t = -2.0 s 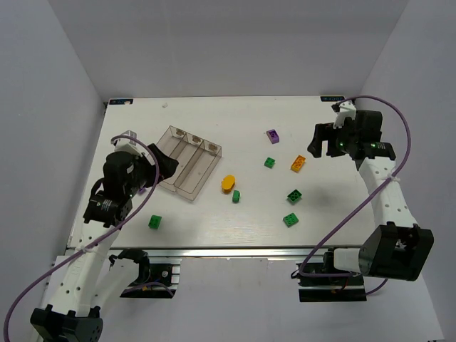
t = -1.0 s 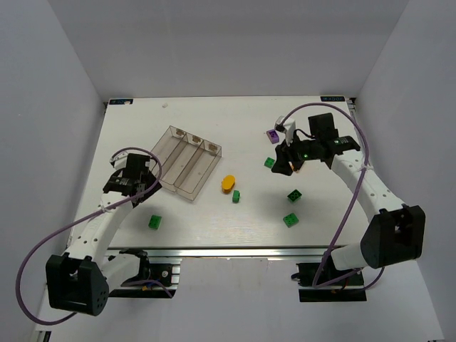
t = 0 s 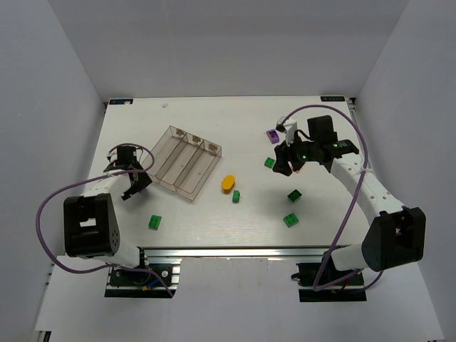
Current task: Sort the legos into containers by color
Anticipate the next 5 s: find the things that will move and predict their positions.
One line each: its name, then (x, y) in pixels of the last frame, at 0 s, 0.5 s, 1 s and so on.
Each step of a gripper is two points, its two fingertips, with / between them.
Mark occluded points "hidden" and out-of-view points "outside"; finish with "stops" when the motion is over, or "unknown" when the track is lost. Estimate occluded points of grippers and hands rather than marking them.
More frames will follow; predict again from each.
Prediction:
small purple brick: (273, 136) (273, 136) (273, 136) (273, 136) (273, 136) hidden (273, 136) (274, 136) (238, 119) (180, 132) (154, 139)
robot's left gripper: (130, 195)/(144, 186) (133, 191)/(140, 187) (129, 170)/(136, 166) (153, 158)/(159, 157) (151, 157)/(161, 155) (149, 150)/(159, 146) (147, 169)/(160, 164) (145, 180)/(158, 173) (147, 194)/(160, 186) (146, 198)/(159, 189) (147, 200)/(159, 190)
robot's right gripper: (273, 169)/(282, 160) (273, 168)/(282, 158) (277, 165)/(277, 165) (276, 164)/(276, 164) (274, 167)/(278, 162) (269, 149)/(281, 143) (266, 139)/(282, 134) (272, 137)/(279, 135) (241, 125)/(245, 120) (179, 139)/(181, 132) (156, 145)/(159, 138)

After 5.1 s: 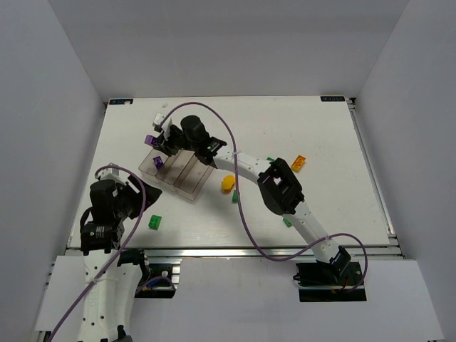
small purple brick: (150, 140) hidden hidden (174, 144) stops
robot's left gripper: (147, 200)/(160, 190) (146, 200)/(159, 189) (149, 198)/(156, 193) (152, 223)/(166, 209) (142, 221)/(159, 209) (144, 225)/(162, 215) (147, 224)/(166, 216) (147, 225)/(164, 218) (149, 227)/(163, 222) (152, 224)/(160, 220) (159, 203)/(167, 198)
robot's right gripper: (155, 145)/(158, 138) (156, 148)/(160, 139) (167, 145)/(170, 141) (230, 141)/(236, 126) (251, 171)/(257, 158) (259, 163)/(265, 151) (266, 158)/(273, 148) (273, 152)/(281, 143) (279, 147)/(286, 139) (280, 150)/(286, 142) (280, 155)/(285, 147)

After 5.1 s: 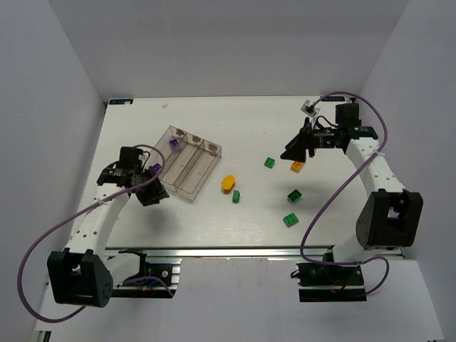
green square brick: hidden (168, 164) (181, 165) (183, 164) (183, 164) hidden hidden (183, 164) stops
small green brick: (269, 162) (269, 162) (269, 162) (269, 162) (269, 162) (269, 162) hidden (186, 143) (182, 146) (176, 149) hidden
robot's left gripper: (160, 201)/(168, 196) (167, 168)/(174, 164) (166, 165)/(176, 160) (199, 149)/(207, 146) (226, 166)/(239, 164) (214, 182)/(230, 179) (206, 188)/(222, 184) (190, 181)/(205, 176) (176, 181)/(191, 174) (176, 181)/(191, 175) (194, 178)/(207, 174)
robot's right gripper: (280, 156)/(285, 147) (278, 162)/(283, 154) (280, 168)/(286, 159) (286, 168)/(296, 162) (278, 172)/(289, 162) (267, 169)/(277, 156) (266, 166)/(269, 161) (204, 143)/(205, 137) (180, 148)/(184, 143) (174, 152)/(178, 147) (186, 147)/(192, 141)

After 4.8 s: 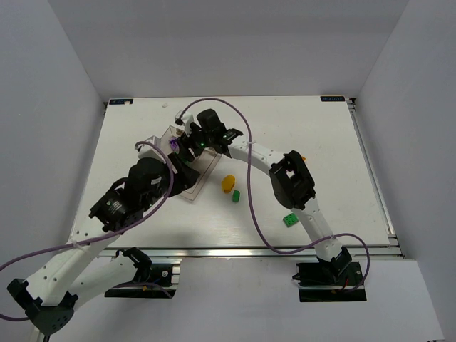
narrow green brick: (236, 197) (236, 197) (236, 197) (236, 197) hidden hidden hidden (170, 181) (170, 181) hidden hidden
robot's left gripper: (184, 179)/(199, 173) (213, 184)/(217, 183) (232, 195)/(246, 196) (232, 199)/(239, 199) (231, 180)/(237, 180) (182, 161)/(188, 160) (169, 166)/(183, 164) (171, 164)/(186, 160) (171, 177)/(186, 171) (173, 183)/(186, 177) (168, 181)/(180, 175)
robot's right gripper: (179, 156)/(186, 146) (234, 114)/(235, 114) (279, 161)/(290, 157) (288, 164)/(298, 160) (291, 179)/(296, 176) (294, 191)/(299, 188) (295, 194)/(305, 187) (289, 200)/(301, 191) (291, 198)/(299, 191) (268, 177)/(273, 168) (189, 152)/(193, 144)

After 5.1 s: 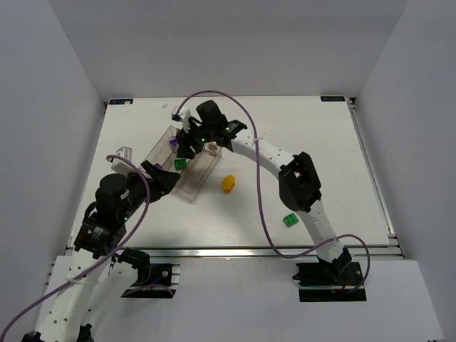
green square brick: (181, 165) (180, 166) hidden hidden (174, 172) stops
green square brick: (291, 220) (291, 220) (291, 220) (291, 220) (291, 220) (291, 220) hidden hidden hidden hidden (178, 166)
robot's left gripper: (167, 179)/(179, 174) (167, 181)/(179, 175) (182, 175)/(187, 172) (217, 182)/(225, 181) (266, 201)/(278, 208) (289, 204)/(301, 215) (289, 215)/(299, 228) (283, 213)/(288, 219) (236, 153)/(244, 156) (180, 151)/(188, 151) (170, 159)/(183, 159)
robot's right gripper: (178, 155)/(183, 146) (173, 157)/(179, 149) (177, 153)/(183, 146) (271, 132)/(275, 131) (307, 153)/(320, 152) (325, 151)/(337, 153) (326, 153)/(338, 154) (326, 157)/(334, 156) (313, 176)/(313, 176) (298, 179)/(300, 178) (294, 181)/(301, 177)

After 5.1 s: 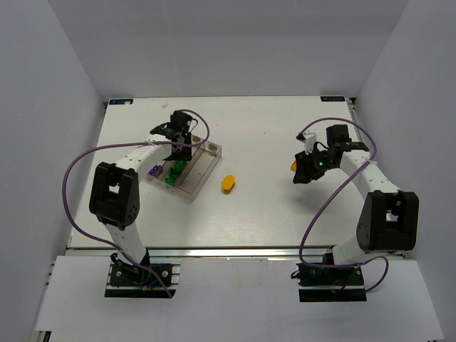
yellow oval brick: (228, 184) (228, 184) (228, 184) (229, 182) (215, 169) (194, 160) (202, 166) (205, 165) stops
orange rectangular brick: (298, 163) (298, 163) (298, 163) (298, 163) (298, 163) (298, 163) (298, 163) (298, 163) (297, 163) (286, 157) (229, 147)
robot's left gripper: (171, 159)/(184, 159) (208, 153)/(224, 155) (223, 174)/(240, 179) (223, 181)/(233, 184) (212, 146)/(222, 149) (188, 153)/(199, 156) (188, 156)/(204, 160) (192, 150)/(210, 152) (186, 164)/(204, 162) (185, 165)/(203, 163) (182, 161)/(200, 159)
robot's right gripper: (294, 181)/(301, 177) (294, 173)/(304, 169) (293, 173)/(306, 168) (293, 172)/(306, 168) (299, 170)/(299, 170) (294, 165)/(304, 161) (293, 161)/(306, 157) (293, 162)/(309, 162) (291, 159)/(305, 161) (288, 159)/(295, 159) (225, 139)/(228, 134)

